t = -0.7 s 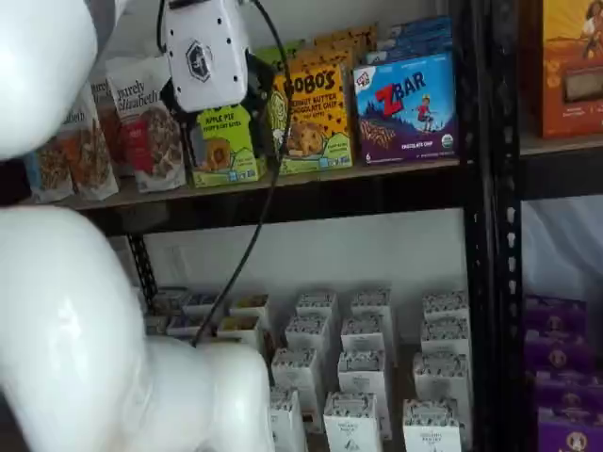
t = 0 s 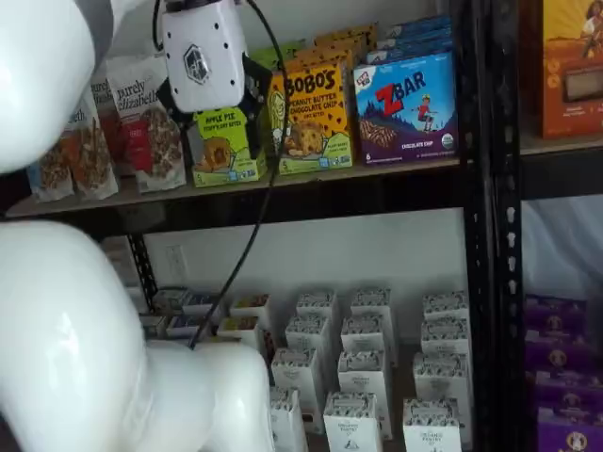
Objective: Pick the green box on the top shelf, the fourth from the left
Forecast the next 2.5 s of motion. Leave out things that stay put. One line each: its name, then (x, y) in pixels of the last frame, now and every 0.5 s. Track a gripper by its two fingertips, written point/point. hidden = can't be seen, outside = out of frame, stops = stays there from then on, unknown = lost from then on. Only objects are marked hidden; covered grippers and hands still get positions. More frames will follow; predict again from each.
white gripper with black fingers: (195, 164)/(253, 157) (187, 160)/(248, 152) (182, 150)/(241, 142) (178, 140)/(235, 132) (180, 130)/(234, 122) (181, 123)/(233, 116)

